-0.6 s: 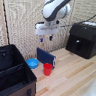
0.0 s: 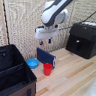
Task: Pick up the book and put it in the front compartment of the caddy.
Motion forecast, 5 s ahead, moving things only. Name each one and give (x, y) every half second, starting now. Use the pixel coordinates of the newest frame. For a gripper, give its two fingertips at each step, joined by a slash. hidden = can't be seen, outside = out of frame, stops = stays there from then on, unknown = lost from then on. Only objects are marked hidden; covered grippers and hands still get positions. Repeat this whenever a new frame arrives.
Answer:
dark blue book: (46, 58) (46, 58) (46, 58) (46, 58) (46, 58) (46, 57) (45, 52) (48, 41) (51, 32) (51, 28) (46, 28)
gripper: (50, 43)/(42, 44) (49, 47)/(43, 49) (48, 52)/(42, 54) (48, 55)/(42, 57) (47, 55)/(44, 56) (46, 55)/(44, 56) (45, 48)/(43, 49) (47, 38)/(46, 38) (51, 27)/(49, 28) (52, 23)/(49, 23) (48, 25)/(46, 25)

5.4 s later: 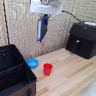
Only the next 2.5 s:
dark blue book: (43, 28) (38, 28) (32, 30) (24, 35) (16, 44) (9, 57)
gripper: (45, 24)/(43, 24) (42, 24)/(39, 23) (36, 25)/(33, 24) (29, 29)/(26, 28) (20, 37)/(18, 36) (13, 49)/(11, 48)

